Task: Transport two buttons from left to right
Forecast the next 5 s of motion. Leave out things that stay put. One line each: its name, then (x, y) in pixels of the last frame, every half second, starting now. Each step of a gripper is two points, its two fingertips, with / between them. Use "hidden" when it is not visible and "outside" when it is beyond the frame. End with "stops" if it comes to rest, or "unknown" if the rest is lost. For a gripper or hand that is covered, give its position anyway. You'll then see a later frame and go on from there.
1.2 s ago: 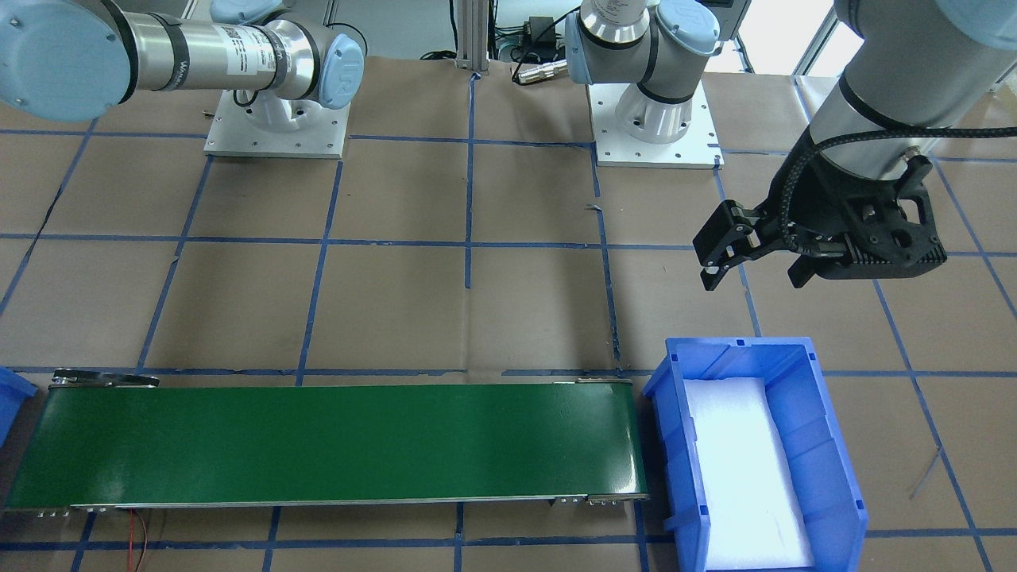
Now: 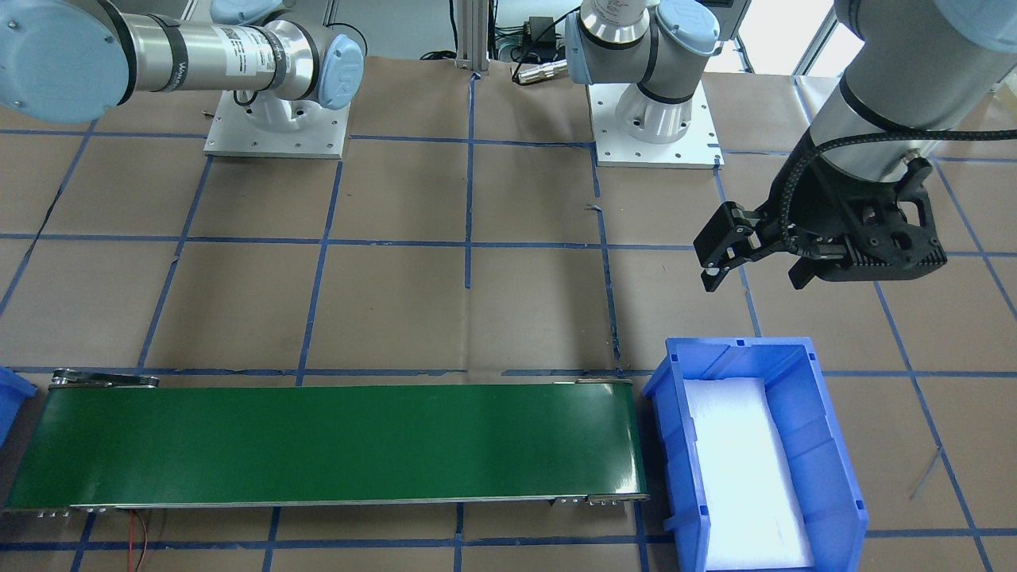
robot's right gripper: outside outside outside outside (178, 398)/(90, 413) (242, 295)/(151, 305) (271, 231)/(186, 237) (268, 222)/(183, 226) stops

